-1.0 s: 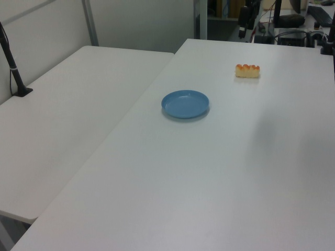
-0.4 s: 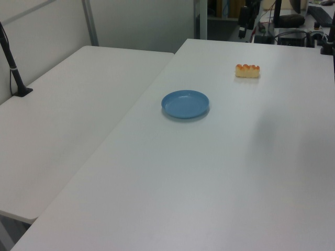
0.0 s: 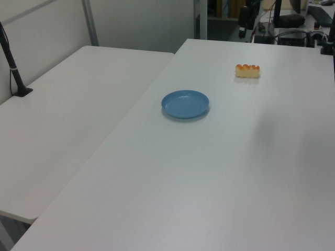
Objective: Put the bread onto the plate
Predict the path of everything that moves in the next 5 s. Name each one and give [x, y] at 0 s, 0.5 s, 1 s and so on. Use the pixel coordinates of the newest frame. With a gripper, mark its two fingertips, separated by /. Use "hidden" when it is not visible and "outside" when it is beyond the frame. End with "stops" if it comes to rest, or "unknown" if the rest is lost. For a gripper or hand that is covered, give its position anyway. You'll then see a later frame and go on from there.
bread with orange top: [248, 71] [248, 71] [248, 71] [248, 71] [248, 71] [245, 71] [226, 69] [200, 76] [192, 94] [187, 103] [187, 103]
gripper: [250, 30]/[242, 37] [253, 27]/[246, 35] [268, 16]/[264, 26] [264, 37]/[259, 48] [255, 59]/[251, 70] [252, 69]/[249, 74] [233, 67]/[228, 71] [205, 79]/[199, 83] [195, 97]/[188, 102] [197, 93]/[185, 102] [226, 57]/[211, 65]

